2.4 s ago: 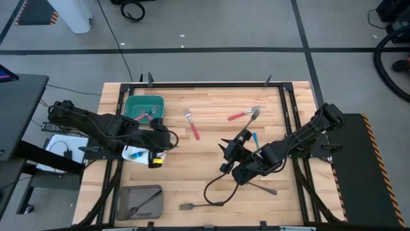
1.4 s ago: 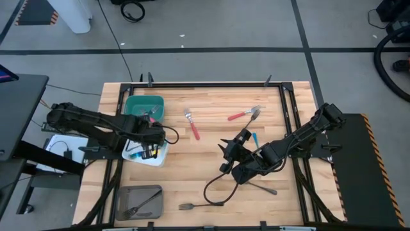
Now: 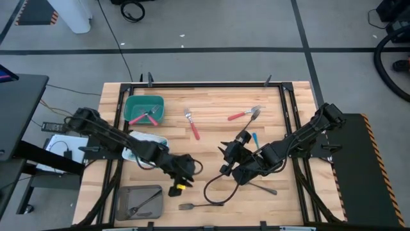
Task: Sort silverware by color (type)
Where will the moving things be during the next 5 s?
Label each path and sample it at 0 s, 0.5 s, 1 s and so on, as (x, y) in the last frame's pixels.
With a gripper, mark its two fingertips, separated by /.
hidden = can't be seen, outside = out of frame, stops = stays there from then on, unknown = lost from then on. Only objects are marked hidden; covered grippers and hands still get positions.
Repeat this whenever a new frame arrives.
dark metal fork: (201, 205) (201, 205) (201, 205) (201, 205) (201, 205) (199, 205) (196, 201) (194, 197) (193, 196) (179, 196) (165, 195)
robot's left gripper: (193, 182)/(192, 187) (196, 196)/(195, 201) (199, 204)/(198, 209) (197, 203)/(197, 208) (194, 203)/(194, 209) (192, 204)/(192, 209) (189, 194)/(190, 199) (188, 194)/(188, 195) (189, 196)/(189, 197) (185, 193)/(185, 193) (164, 194)/(164, 195)
robot's right gripper: (219, 147)/(221, 143) (221, 160)/(223, 156) (221, 166)/(224, 162) (219, 173)/(222, 169) (219, 174)/(221, 170) stops

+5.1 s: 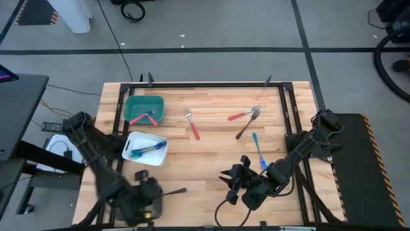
dark metal fork: (163, 195) (153, 197) (143, 198) (143, 196) (146, 194) stops
robot's left gripper: (157, 197)/(157, 198) (132, 204)/(132, 205) (134, 201)/(134, 202) (136, 199)/(137, 202) (143, 192)/(145, 196) (158, 189)/(159, 193) (164, 182)/(165, 186) (173, 162)/(174, 165) (171, 146)/(173, 149) stops
robot's right gripper: (220, 178)/(222, 173) (220, 178)/(222, 173) (219, 177)/(222, 173) (219, 177)/(222, 173) (220, 177)/(222, 173) (221, 174)/(223, 170) (239, 182)/(241, 178) (241, 161)/(243, 157) (235, 138)/(236, 134) (234, 120)/(235, 115) (240, 111)/(240, 107)

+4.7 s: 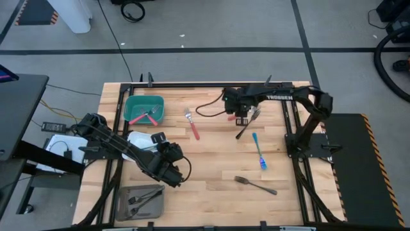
pink-handled fork: (245, 114) (245, 114) (245, 114) (244, 113) (243, 108) (240, 102) (237, 98) (240, 91) (249, 85) (242, 102) (237, 115)
dark metal fork: (248, 124) (248, 124) (248, 124) (247, 127) (245, 131) stops
robot's left gripper: (172, 144)/(173, 147) (172, 145)/(173, 148) (172, 145)/(174, 148) (173, 141)/(175, 144) (174, 135)/(175, 139) (173, 126)/(174, 129) (172, 120)/(173, 123) (190, 116)/(191, 119) (227, 122)/(227, 126) (235, 116)/(235, 120) (235, 116)/(236, 120)
robot's right gripper: (238, 114)/(238, 110) (245, 113)/(244, 110) (246, 114)/(245, 110) (245, 115)/(245, 112) (245, 111)/(245, 110) (240, 103)/(240, 103) (240, 103)/(240, 103) (240, 97)/(240, 97) (253, 90)/(253, 90) (244, 115)/(244, 115) (239, 119)/(238, 119)

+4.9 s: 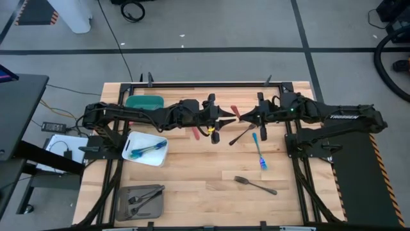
pink-handled fork: (237, 115) (238, 115) (235, 114) (233, 114) (232, 114) (232, 114) (224, 118) (210, 125) (183, 138) (170, 115) (154, 97)
robot's left gripper: (235, 116)/(236, 120) (235, 115)/(235, 119) (235, 115)/(235, 119) (235, 117)/(235, 121) (235, 117)/(235, 121) (234, 117)/(234, 117) (233, 117)/(233, 117) (213, 127)/(213, 128) (179, 145)/(179, 146) (158, 124)/(158, 124) (145, 103)/(145, 103)
robot's right gripper: (239, 118)/(239, 118) (239, 118)/(239, 118) (235, 117)/(235, 117) (233, 114)/(233, 114) (231, 115)/(231, 115) (231, 115)/(231, 115) (231, 117)/(231, 113) (237, 120)/(236, 115) (231, 128)/(230, 123) (223, 125)/(223, 121) (226, 130)/(226, 125)

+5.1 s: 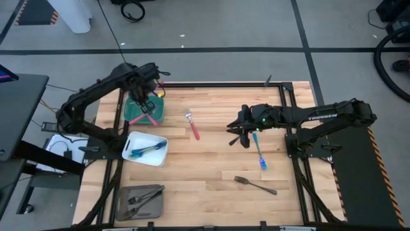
pink-handled fork: (151, 94) (147, 105) (147, 112) stops
robot's left gripper: (142, 102)/(142, 102) (137, 112)/(138, 112) (140, 111)/(141, 113) (136, 112)/(138, 115) (157, 105)/(160, 108) (183, 126)/(183, 130) (192, 145)/(191, 149) (192, 145)/(192, 149) stops
robot's right gripper: (226, 131)/(227, 127) (225, 131)/(226, 127) (224, 130)/(225, 126) (225, 129)/(225, 125) (227, 131)/(227, 127) (241, 135)/(244, 133) (238, 125)/(239, 121) (243, 130)/(243, 126) (239, 129)/(240, 125) (239, 132)/(239, 128) (244, 135)/(243, 131)

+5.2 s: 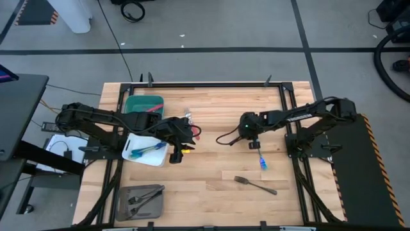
dark metal fork: (245, 132) (244, 132) (243, 130) (241, 126) (237, 117) (234, 108) (233, 104) (231, 104) (231, 104) (230, 113) (228, 121)
robot's left gripper: (195, 145)/(194, 149) (195, 145)/(194, 149) (196, 144)/(195, 149) (196, 144)/(195, 149) (198, 136)/(199, 141) (212, 110)/(214, 114) (218, 106)/(220, 110) (221, 102)/(223, 105) (221, 98)/(223, 101) (220, 94)/(222, 96) (221, 98)/(221, 98)
robot's right gripper: (244, 136)/(243, 132) (241, 135)/(241, 132) (241, 130)/(241, 129) (239, 125)/(239, 125) (234, 119)/(234, 119) (234, 104)/(234, 104) (231, 102)/(232, 102) (229, 103)/(230, 102) (228, 103)/(228, 103) stops

